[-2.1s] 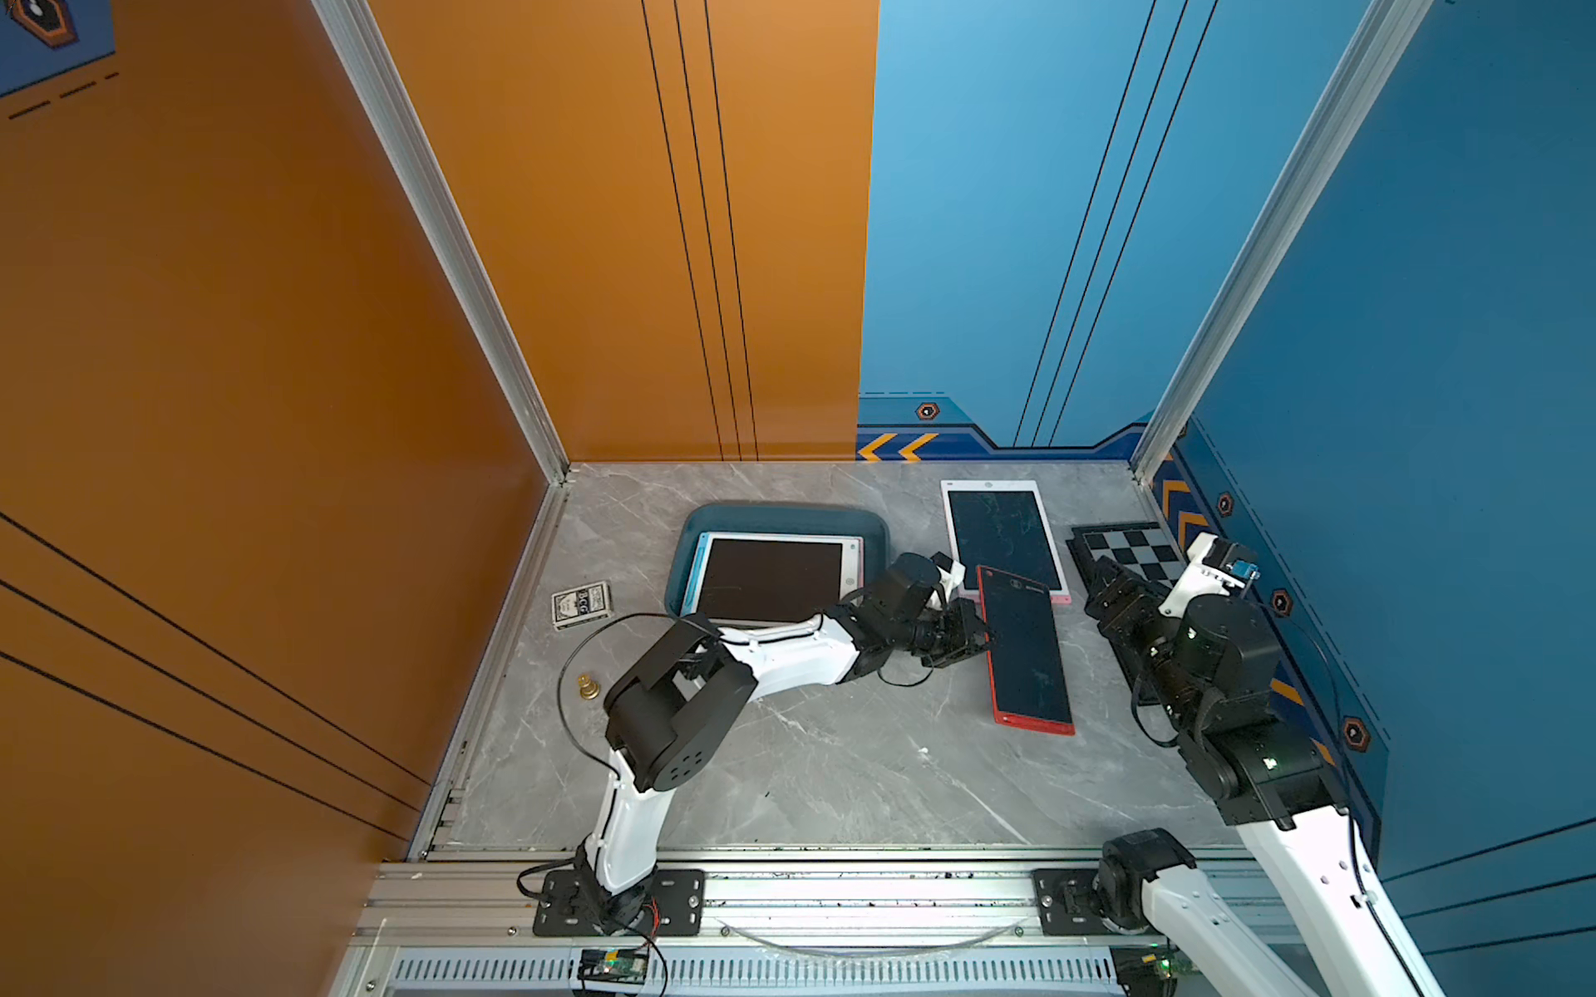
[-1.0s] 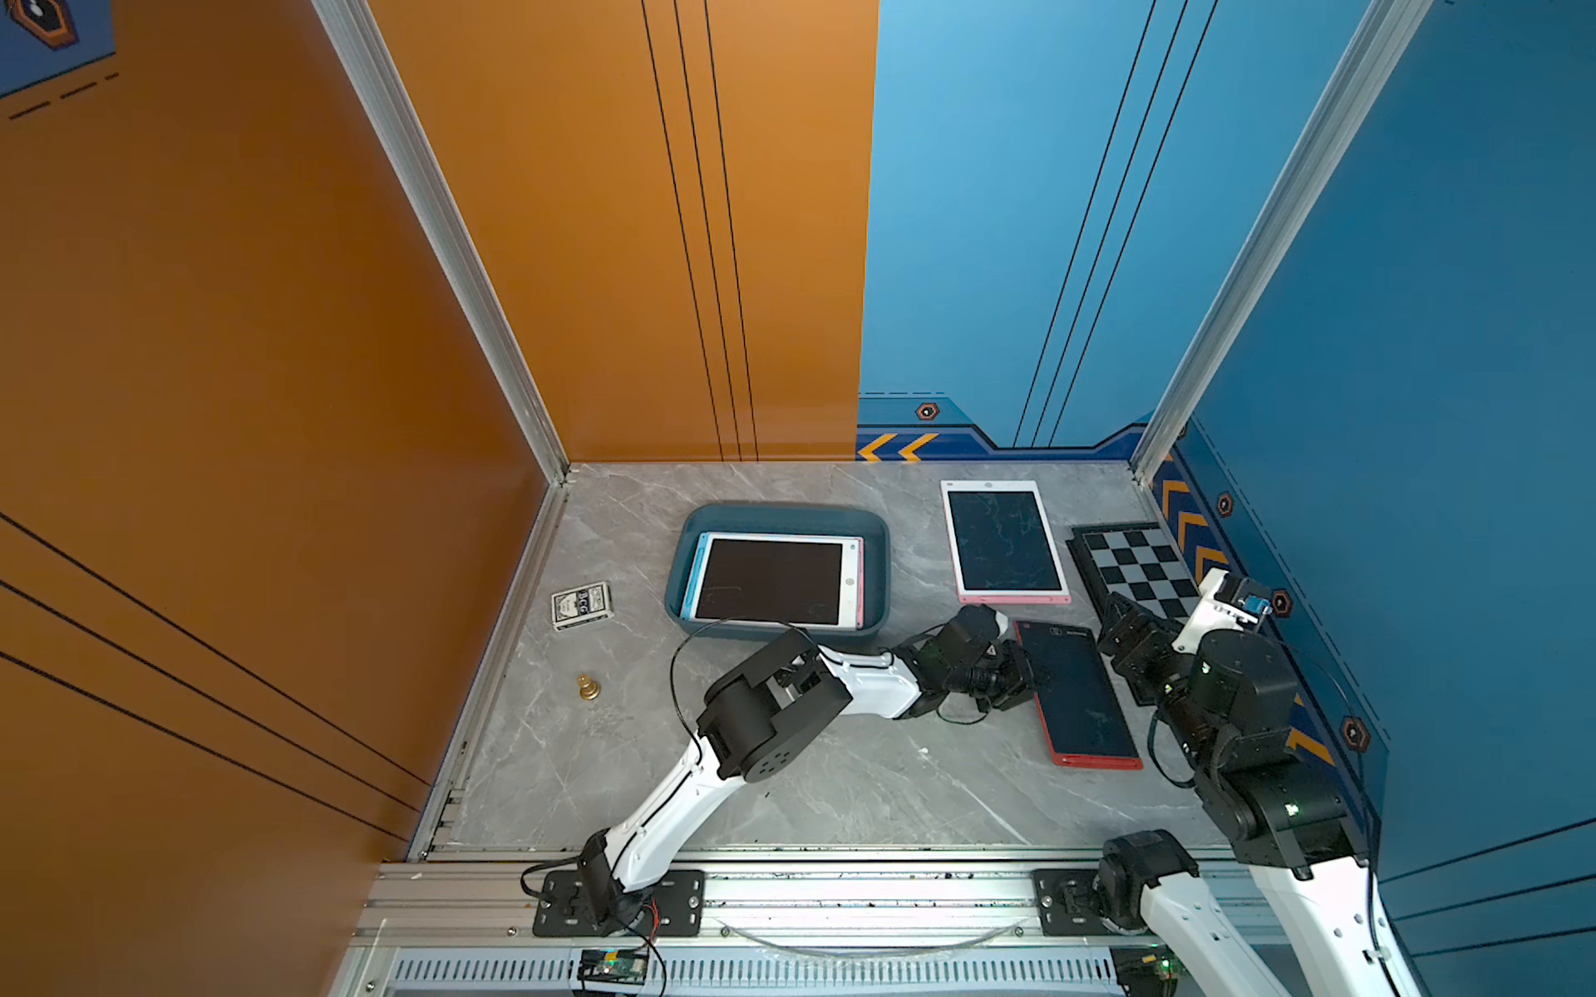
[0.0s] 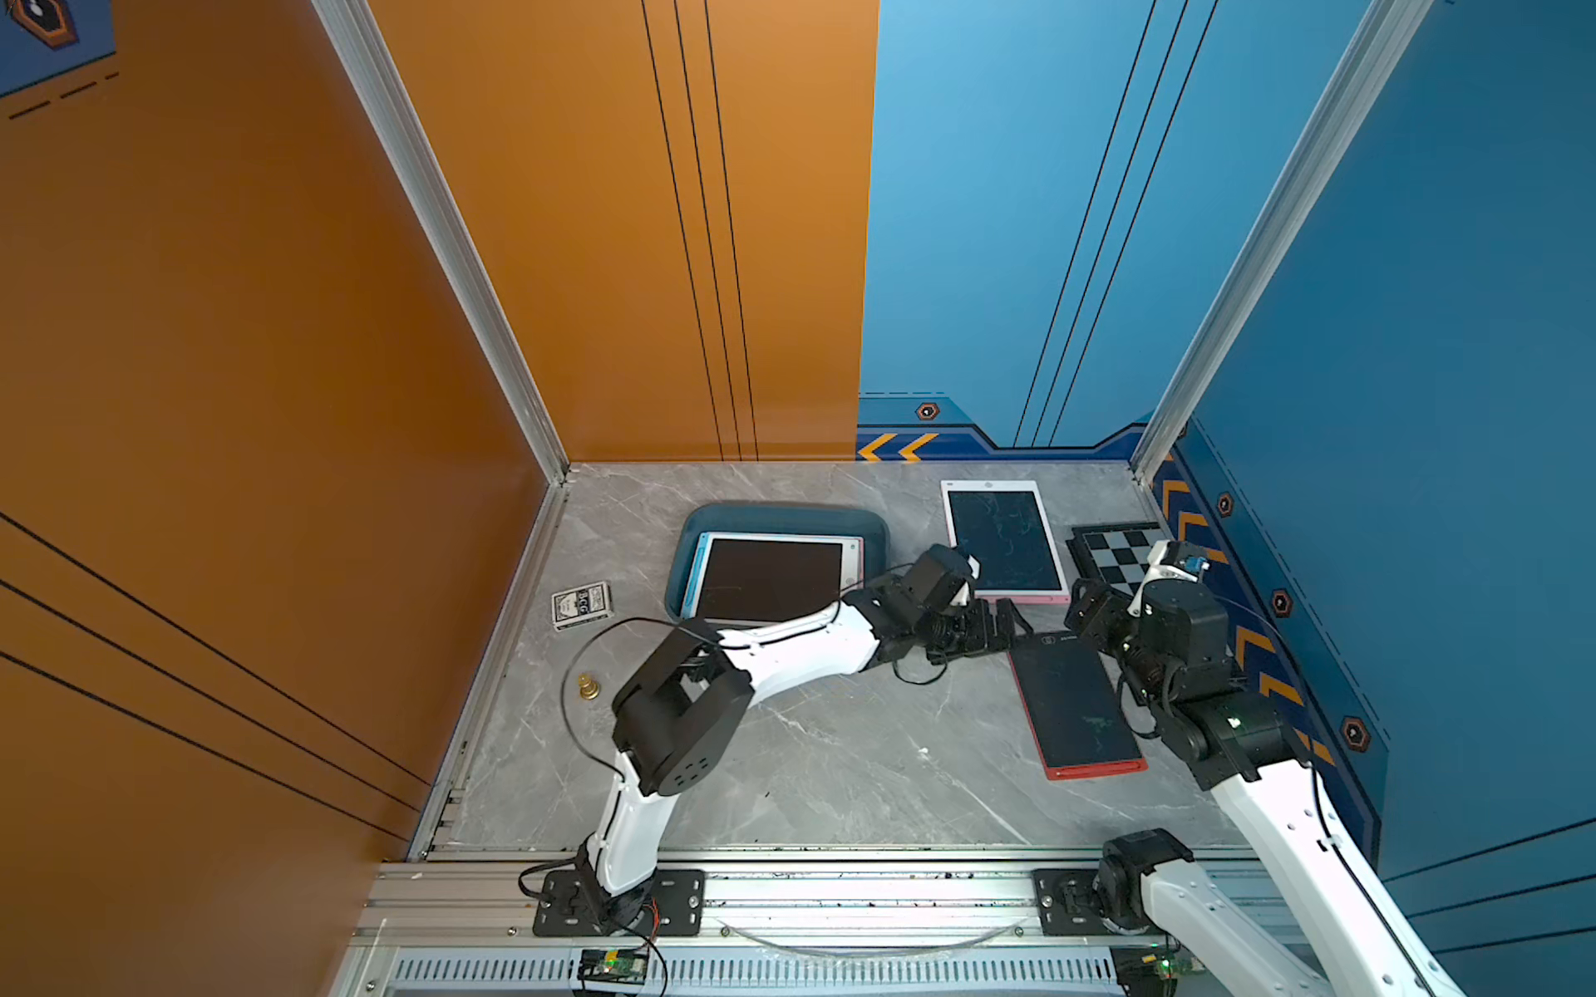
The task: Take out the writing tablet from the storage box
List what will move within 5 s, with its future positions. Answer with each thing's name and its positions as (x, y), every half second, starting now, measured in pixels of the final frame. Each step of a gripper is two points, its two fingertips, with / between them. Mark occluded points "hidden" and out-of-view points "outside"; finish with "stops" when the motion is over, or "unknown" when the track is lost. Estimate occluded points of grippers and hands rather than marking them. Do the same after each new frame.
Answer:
teal storage box: (775, 571) (778, 572) (780, 573) (779, 588) (783, 626) (785, 656) (784, 656) (788, 654) (795, 647) stops
white and blue writing tablet: (773, 578) (773, 579) (773, 581) (775, 596) (779, 635) (784, 665) (788, 665) (797, 663) (806, 652) stops
white and pink writing tablet: (778, 581) (778, 581) (778, 581) (780, 596) (784, 635) (788, 665) (789, 665) (795, 664) (803, 657) stops
robot's left gripper: (976, 640)/(1029, 628) (765, 575)/(821, 562) (710, 593)/(766, 583) (692, 621)/(749, 609) (691, 641)/(748, 629) (683, 666)/(742, 655) (690, 670)/(747, 652) (711, 672)/(766, 656) (721, 640)/(776, 618) (741, 628)/(794, 606) (728, 637)/(791, 631)
robot's right gripper: (1075, 581)/(1122, 601) (960, 549)/(1003, 557) (869, 581)/(899, 582) (879, 603)/(885, 603) (895, 656)/(899, 656) (907, 673)/(911, 674) (905, 673)/(909, 673) (905, 673)/(909, 673) (912, 668)/(917, 668) stops

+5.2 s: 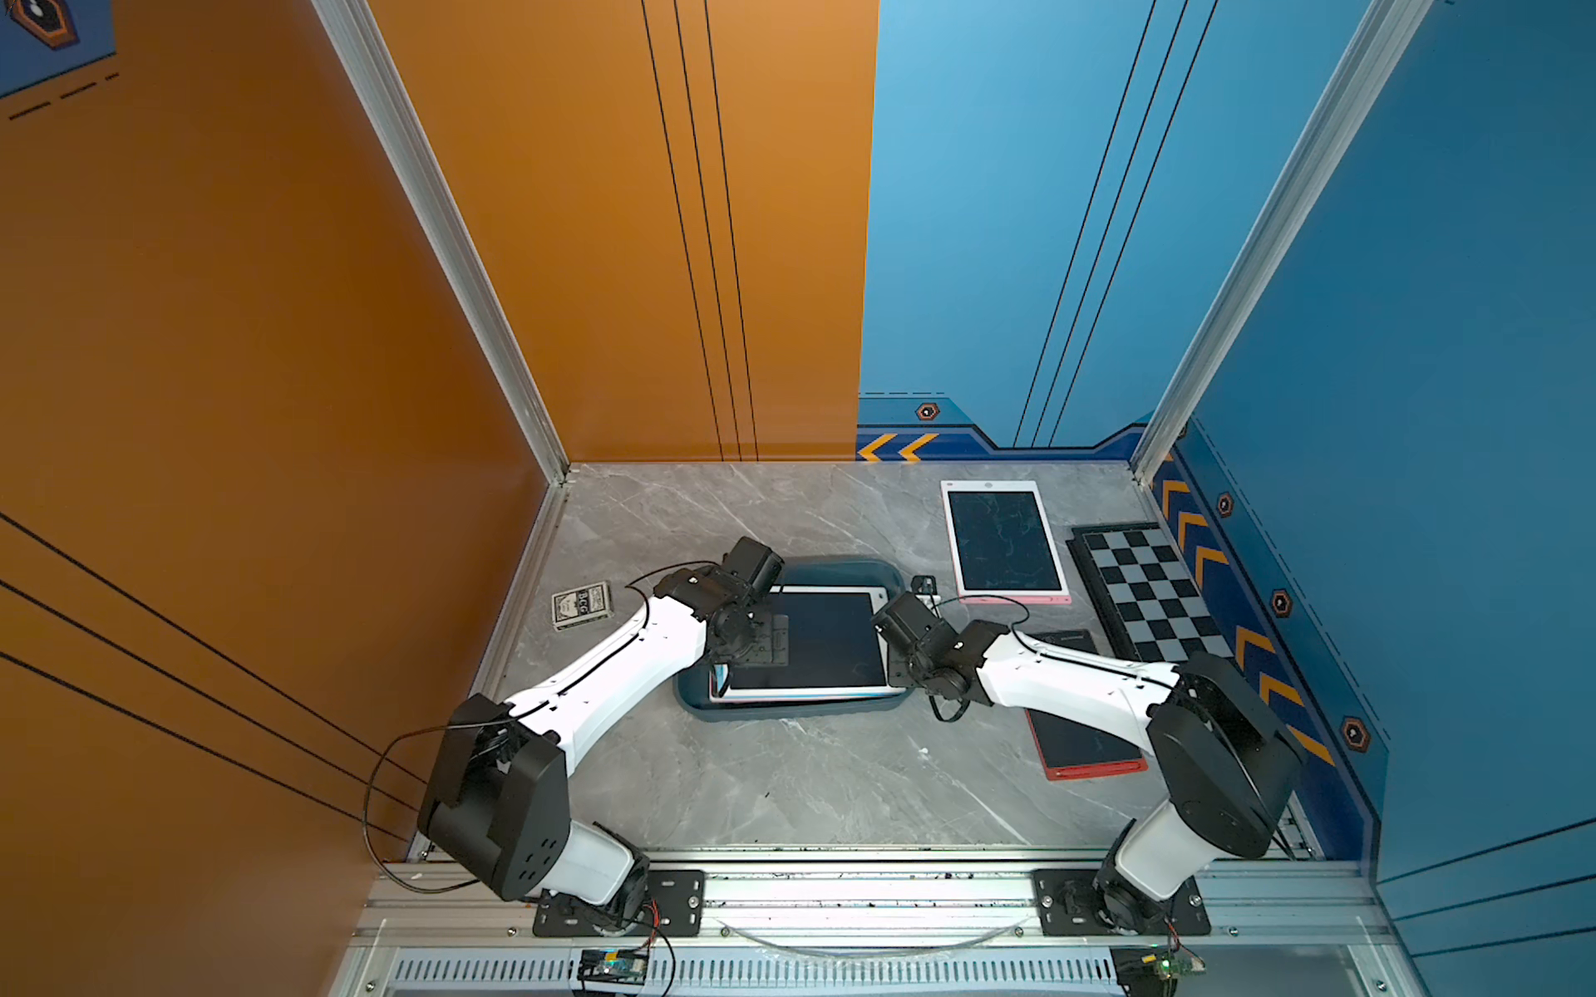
teal storage box: (793, 638) (792, 637) (790, 636) (791, 631) (792, 626) (792, 623) (787, 622) (774, 617) (743, 629) (708, 660) (697, 666)
white and blue writing tablet: (806, 641) (806, 642) (806, 643) (808, 631) (811, 618) (814, 607) (814, 598) (794, 575) (756, 550) (734, 555) (720, 561)
white and pink writing tablet: (803, 648) (803, 647) (803, 646) (805, 641) (807, 636) (807, 633) (803, 632) (789, 627) (758, 638) (723, 667) (711, 674)
robot's left gripper: (710, 651)/(773, 648) (700, 671)/(760, 663) (713, 663)/(770, 653) (715, 662)/(772, 650) (719, 629)/(777, 613) (749, 607)/(792, 586) (757, 600)/(769, 593) (744, 576)/(746, 575) (689, 545)/(691, 544) (673, 550)/(675, 549) (658, 565)/(660, 563)
robot's right gripper: (909, 657)/(913, 657) (905, 655)/(910, 655) (905, 654)/(909, 654) (904, 654)/(908, 654) (905, 651)/(909, 651) (906, 647)/(911, 647) (903, 644)/(907, 644) (888, 633)/(892, 633) (855, 631)/(859, 630) (816, 661)/(820, 661) (794, 669)/(808, 670)

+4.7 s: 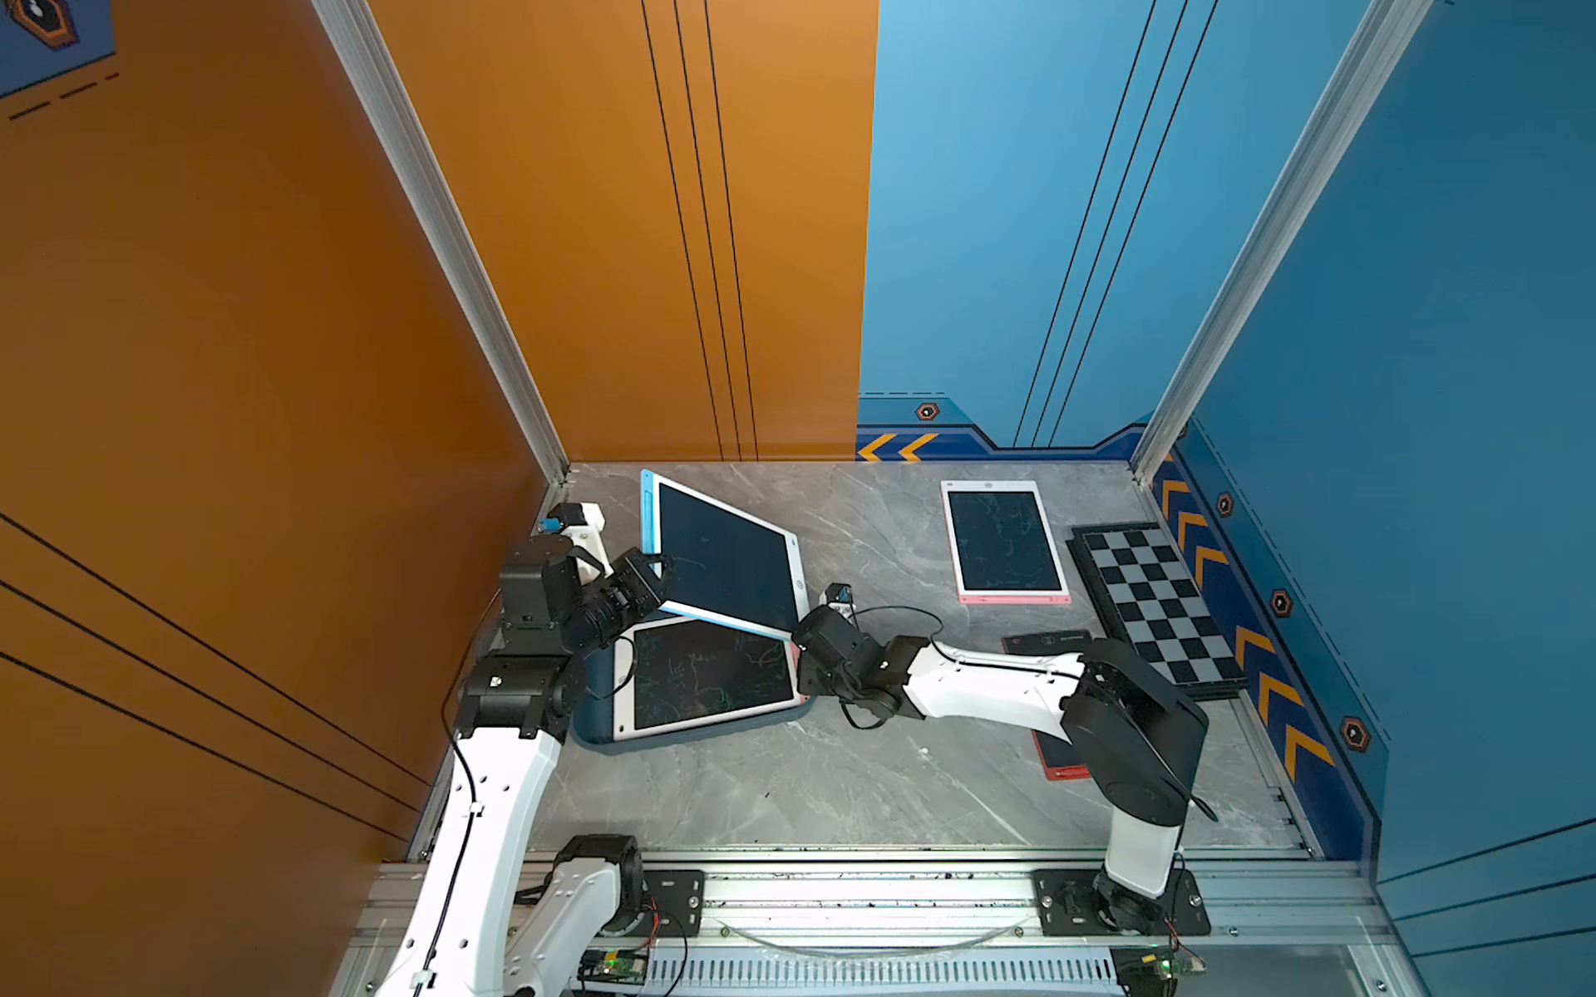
white and blue writing tablet: (726, 558) (716, 563) (751, 528) (786, 494) (785, 488) (794, 486) (791, 489) (785, 492) (802, 495) (834, 499) (869, 500)
robot's left gripper: (667, 560)/(669, 559) (656, 564)/(658, 562) (733, 526)/(735, 525) (743, 510)/(745, 508) (742, 503)/(744, 501) (751, 506)/(752, 505) (700, 498)/(701, 497) (721, 505)/(722, 503) (743, 516)/(744, 514) (754, 524)/(764, 512) (706, 507)/(733, 480)
robot's right gripper: (808, 664)/(812, 664) (813, 665)/(832, 669) (816, 578)/(835, 588) (827, 573)/(841, 586) (842, 551)/(848, 566) (829, 549)/(829, 564) (815, 534)/(811, 548) (796, 529)/(791, 544) (798, 514)/(796, 518) (832, 509)/(830, 513) (867, 512)/(868, 516)

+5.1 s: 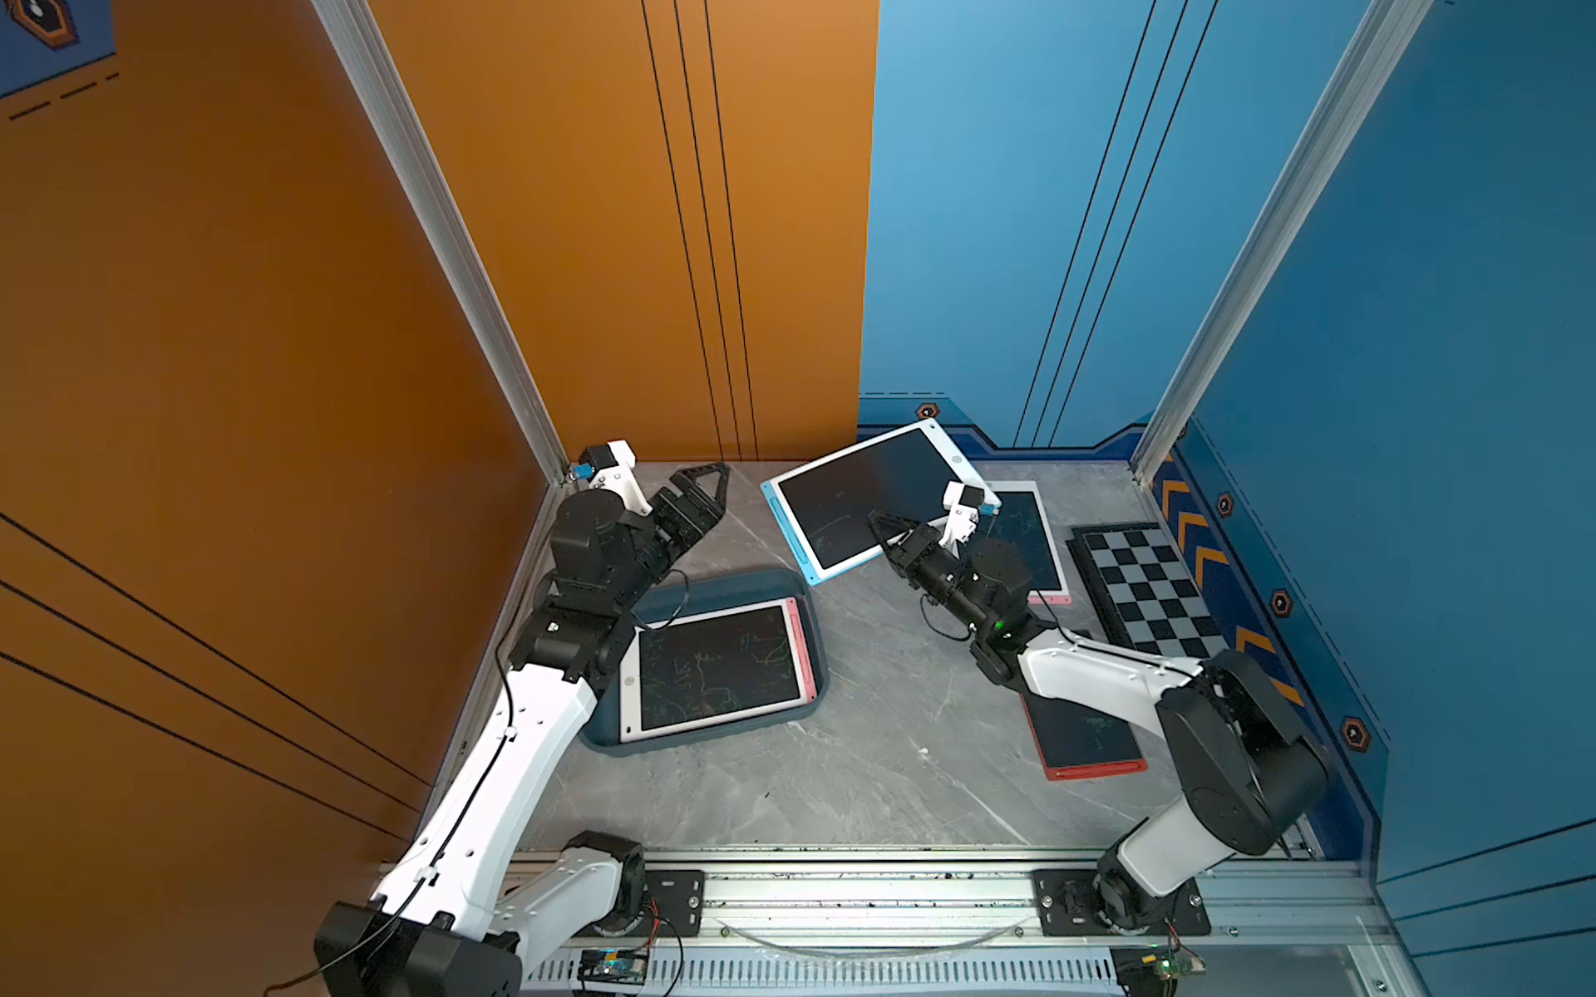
white and blue writing tablet: (878, 498) (891, 512) (905, 525) (909, 532) (901, 527) (906, 520) (914, 515) (923, 513) (928, 508) (918, 503) (888, 503)
robot's left gripper: (695, 494)/(725, 466) (788, 494)/(816, 473) (856, 517)/(874, 508) (829, 502)/(849, 491) (857, 513)/(873, 506) (864, 507)/(878, 499) (868, 503)/(882, 494) (863, 497)/(875, 488) (874, 482)/(877, 481) (880, 471)/(881, 470) (840, 463)/(841, 461)
robot's right gripper: (871, 515)/(874, 518) (911, 535)/(914, 536) (909, 552)/(913, 553) (917, 554)/(920, 554) (914, 549)/(915, 549) (917, 546)/(919, 546) (927, 539)/(929, 539) (938, 535)/(939, 535) (942, 531)/(944, 532) (961, 509)/(967, 518) (1018, 502)/(1020, 519)

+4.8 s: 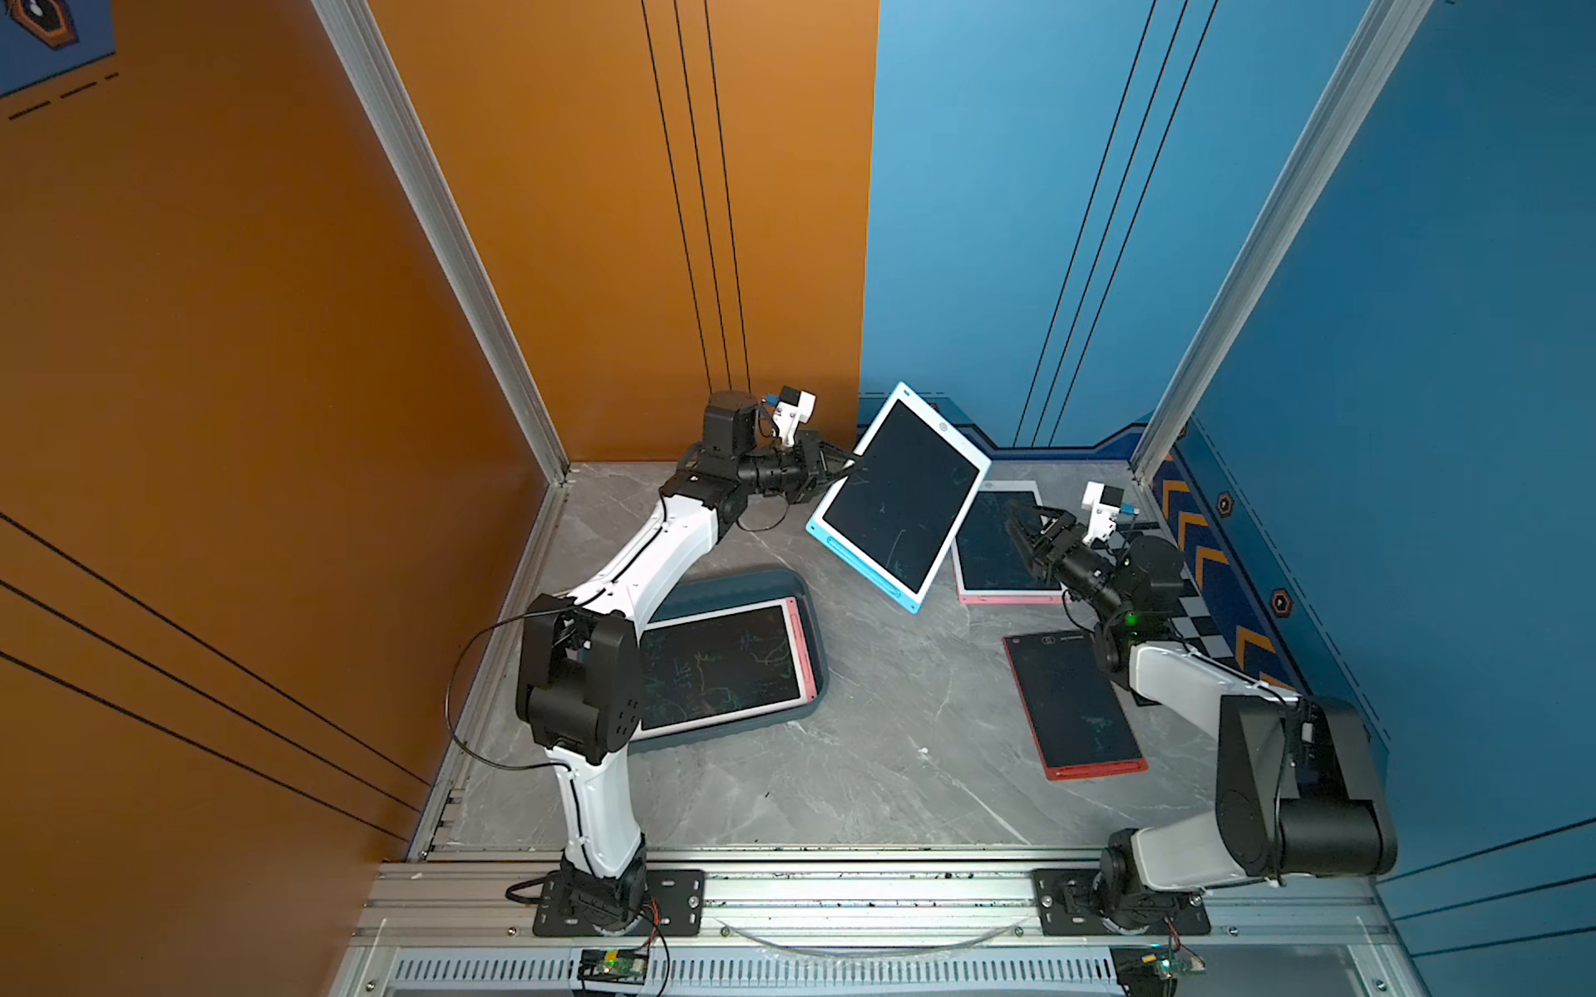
white and blue writing tablet: (900, 496) (870, 513) (888, 517) (894, 517) (898, 521) (900, 531) (898, 543) stops
robot's left gripper: (859, 461)/(860, 460) (840, 488)/(841, 487) (858, 500)/(860, 499) (864, 503)/(865, 502) (865, 507)/(866, 506) (860, 525)/(864, 523) (841, 538)/(862, 525) (822, 530)/(851, 516) (713, 529)/(757, 513) (606, 674)/(662, 638) (618, 703)/(669, 665)
robot's right gripper: (1007, 504)/(1008, 521) (1038, 506)/(1047, 520) (1064, 546)/(1087, 560) (1062, 551)/(1085, 567) (1063, 553)/(1086, 569) (1063, 556)/(1086, 572) (1063, 556)/(1085, 572) (1030, 567)/(1056, 580) (874, 592)/(906, 589) (773, 642)/(800, 630) (786, 637)/(821, 619)

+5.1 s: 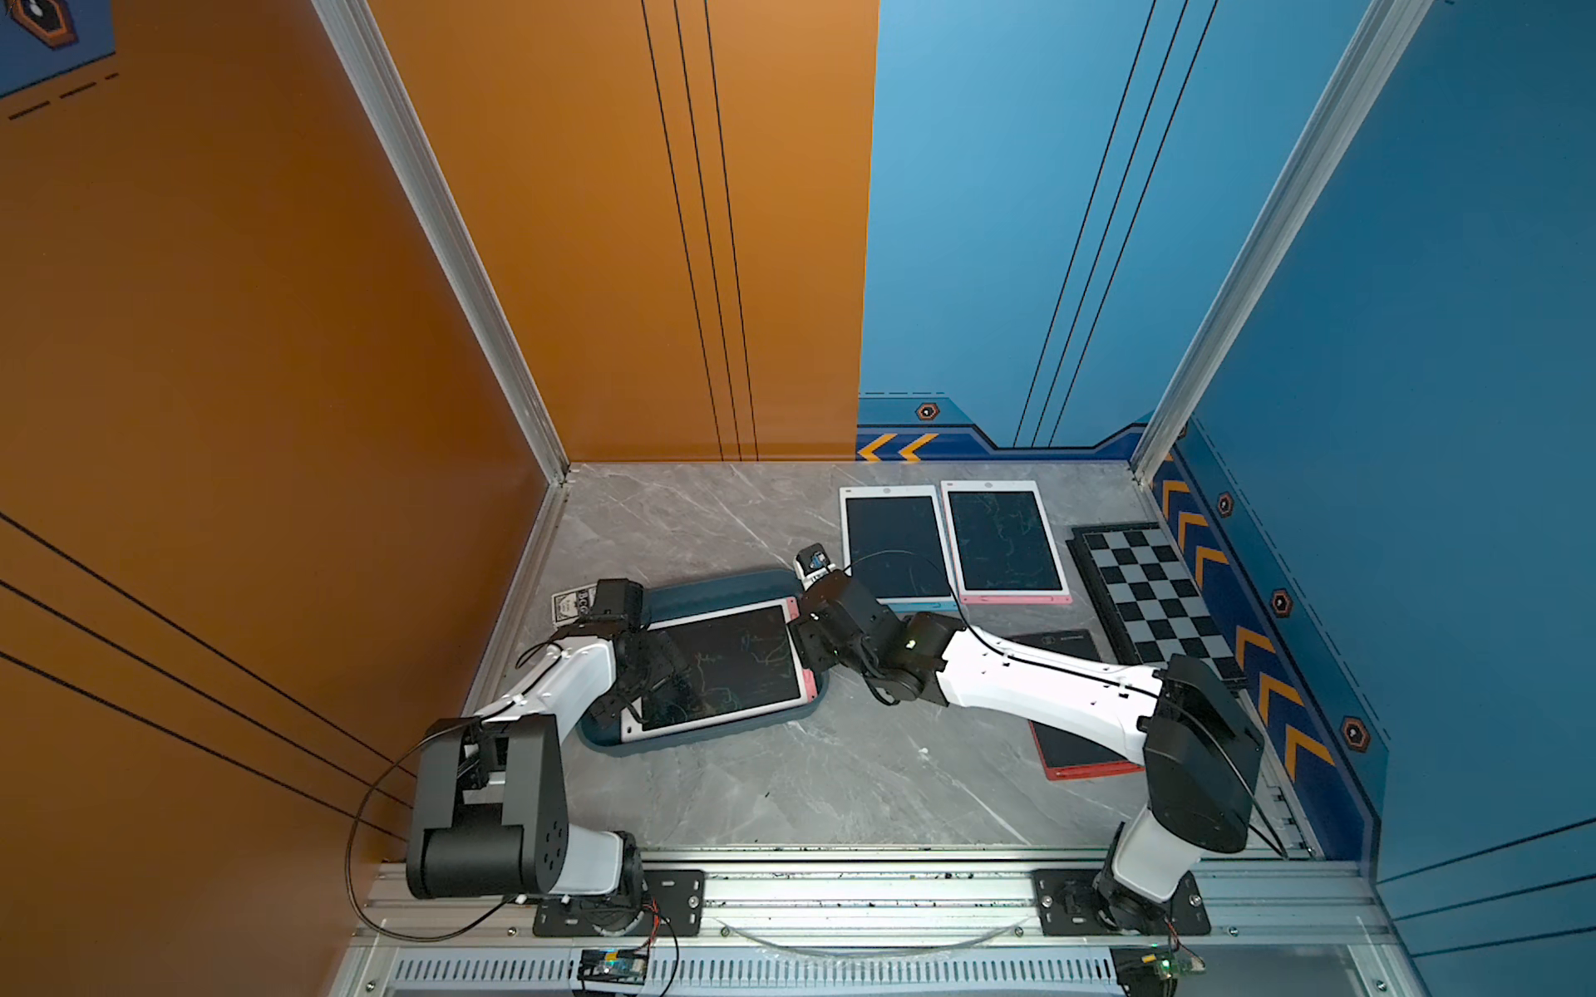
teal storage box: (703, 661) (708, 656) (722, 645) (733, 636) (730, 642) (724, 657) (723, 661) (723, 661) (726, 656) (728, 614) (723, 571)
white and pink writing tablet: (716, 668) (723, 663) (737, 642) (751, 622) (752, 612) (743, 632) (743, 638) (743, 633) (724, 603) (704, 567) (691, 553)
red writing tablet: hidden hidden hidden (741, 641) (738, 644) (730, 660) (728, 663) (728, 663) (727, 657) (725, 618) (721, 576)
robot's left gripper: (621, 706)/(671, 668) (632, 693)/(681, 655) (644, 655)/(685, 618) (664, 622)/(685, 601) (701, 600)/(717, 580) (686, 623)/(714, 599) (672, 642)/(713, 616) (681, 636)/(690, 631) (674, 596)/(676, 595) (652, 571)/(654, 570) (633, 559)/(635, 558)
robot's right gripper: (793, 625)/(831, 606) (809, 664)/(830, 654) (826, 654)/(839, 649) (838, 645)/(849, 642) (836, 645)/(845, 642) (832, 646)/(837, 644) (831, 646)/(836, 645) (831, 646)/(834, 645) (826, 637)/(830, 636) (843, 594)/(847, 594) (814, 555)/(818, 555)

